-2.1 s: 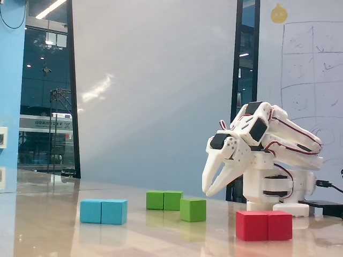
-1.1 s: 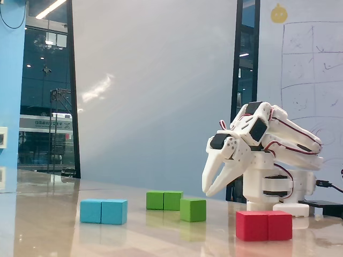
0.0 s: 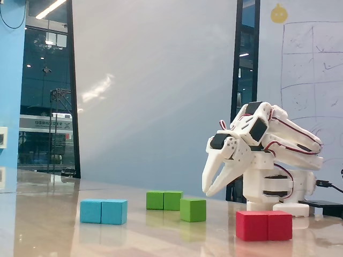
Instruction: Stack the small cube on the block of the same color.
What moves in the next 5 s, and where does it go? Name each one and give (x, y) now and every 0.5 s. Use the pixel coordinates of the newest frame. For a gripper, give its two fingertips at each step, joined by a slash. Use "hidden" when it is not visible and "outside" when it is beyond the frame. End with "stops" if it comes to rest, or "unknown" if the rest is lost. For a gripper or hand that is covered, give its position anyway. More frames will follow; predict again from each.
gripper: (207, 194)/(207, 194) (207, 193)/(207, 193) (199, 173)/(199, 173) (193, 183)/(193, 183) (198, 194)/(198, 194) (198, 197)/(181, 195) (206, 198)/(186, 197) (204, 200)/(183, 199) (202, 209)/(181, 209) (202, 215)/(182, 216) (202, 215)/(182, 216)

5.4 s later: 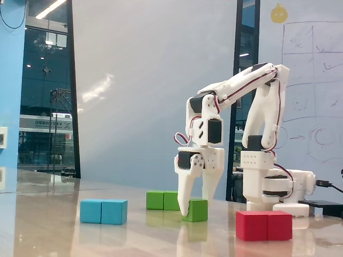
small green cube: (195, 210) (179, 198) (146, 153) (152, 161) (158, 170) (163, 177) (165, 182) stops
gripper: (202, 215)/(188, 215) (185, 204)/(170, 202) (150, 161)/(136, 155) (153, 164)/(139, 159) (160, 173)/(146, 170) (170, 182)/(155, 180) (171, 186)/(157, 185) (172, 187)/(157, 187) (172, 187)/(154, 187) (175, 187)/(156, 187) (174, 189)/(155, 190)

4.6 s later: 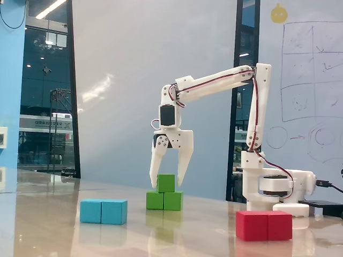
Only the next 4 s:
gripper: (175, 187)/(157, 188) (174, 190)/(156, 190) (189, 180)/(172, 178) (202, 188)/(184, 179) (208, 192)/(206, 190) (214, 198)/(213, 198) (209, 194)/(209, 194) stops

